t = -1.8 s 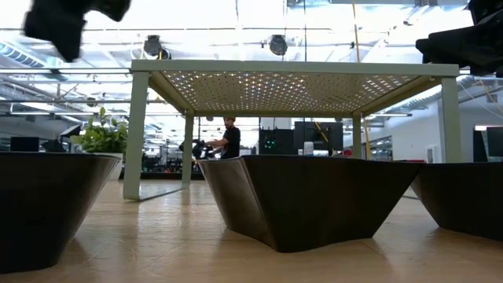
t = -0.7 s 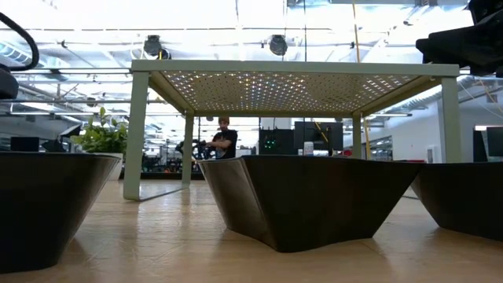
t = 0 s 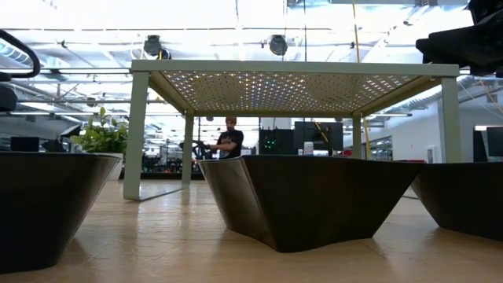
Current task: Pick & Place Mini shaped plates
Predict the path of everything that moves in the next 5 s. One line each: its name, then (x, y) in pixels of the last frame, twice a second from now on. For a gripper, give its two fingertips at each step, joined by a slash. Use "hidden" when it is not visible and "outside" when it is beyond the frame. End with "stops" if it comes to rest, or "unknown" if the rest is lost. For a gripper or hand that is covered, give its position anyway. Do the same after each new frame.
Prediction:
thin dark tool with pale tip: hidden hidden (118, 42) (186, 27) hidden hidden hidden hidden hidden hidden hidden
robot's left gripper: outside outside (118, 34)/(118, 34) (187, 35)/(187, 35) (212, 69)/(213, 68) (212, 74)/(214, 70) (181, 3)/outside (91, 3)/outside (57, 24)/(48, 15) (104, 23)/(101, 18) (103, 12)/(99, 8)
robot's right gripper: (430, 53)/(421, 58) (430, 53)/(421, 58) (430, 54)/(421, 58) (430, 54)/(421, 58) (430, 54)/(421, 58) (430, 53)/(421, 58) (430, 54)/(421, 58) (430, 54)/(421, 58) (430, 54)/(421, 58) (430, 52)/(421, 57) (436, 25)/(426, 34)

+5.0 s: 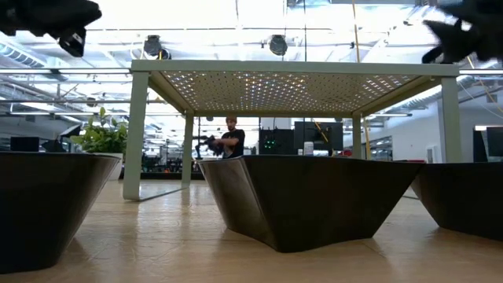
green perforated metal shelf: (286, 112) (286, 112) (286, 112) (272, 113) (249, 113) stops
black mini shaped plate: (489, 198) (489, 198) (489, 198) (489, 198) (489, 198) (486, 199) (480, 200) (478, 200) (475, 200) (475, 197) (479, 187)
robot's left gripper: (103, 12)/(99, 8) (107, 69)/(103, 66) (111, 72)/(107, 69) stops
robot's right gripper: (436, 25)/(426, 34) outside outside (482, 83)/(446, 102) outside/(482, 123) outside outside outside outside outside outside

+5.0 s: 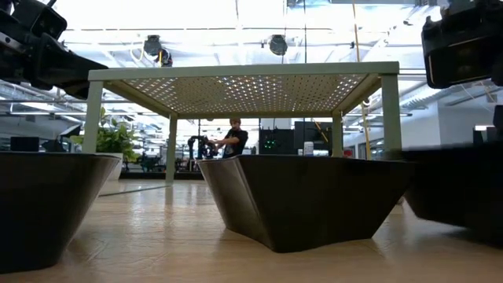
black mini shaped plate: (479, 187) hidden hidden (248, 1) (228, 36) (228, 53) stops
robot's right gripper: outside outside outside outside (234, 53)/(234, 53) (238, 60)/(238, 61) (248, 37)/(252, 47) (329, 38)/(331, 43) (372, 63)/(371, 68) (387, 62)/(383, 66) (394, 66)/(391, 70)

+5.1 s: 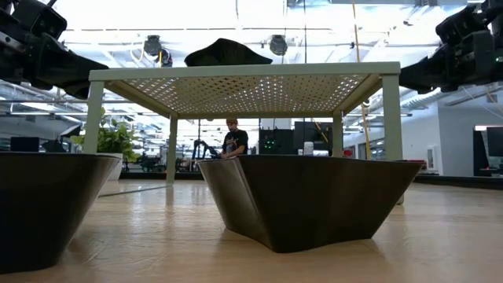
robot's left gripper: (111, 71)/(107, 68) (111, 71)/(107, 68) (110, 22)/(106, 16) outside outside outside outside outside outside outside outside

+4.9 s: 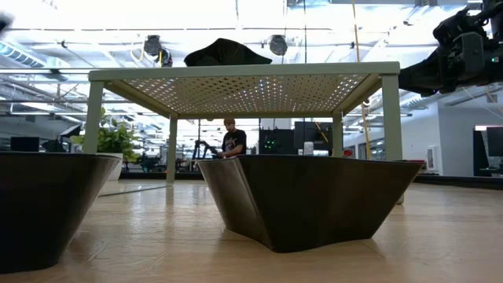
black mini shaped plate: hidden (189, 27) (210, 22) (224, 28) (228, 41) (230, 50) stops
robot's left gripper: outside outside (218, 11)/(218, 11) (214, 35)/(214, 35) (215, 46)/(216, 45) (211, 30)/(214, 20) outside (122, 38)/(128, 7) (14, 126)/(13, 103) (11, 157)/outside (18, 146)/(6, 143)

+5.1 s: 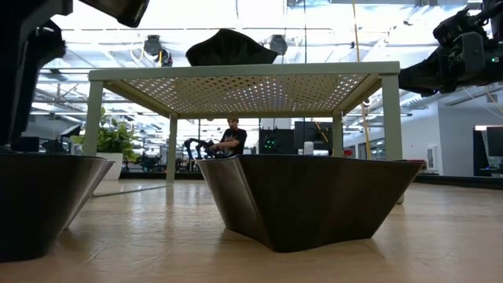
robot's left gripper: (13, 145)/outside (17, 168)/(6, 171) (7, 172)/outside (22, 169)/(20, 169) (25, 170)/(22, 169) (16, 217)/(13, 219) (41, 169)/(39, 165) (9, 215)/(4, 216) (13, 138)/(12, 137) outside outside

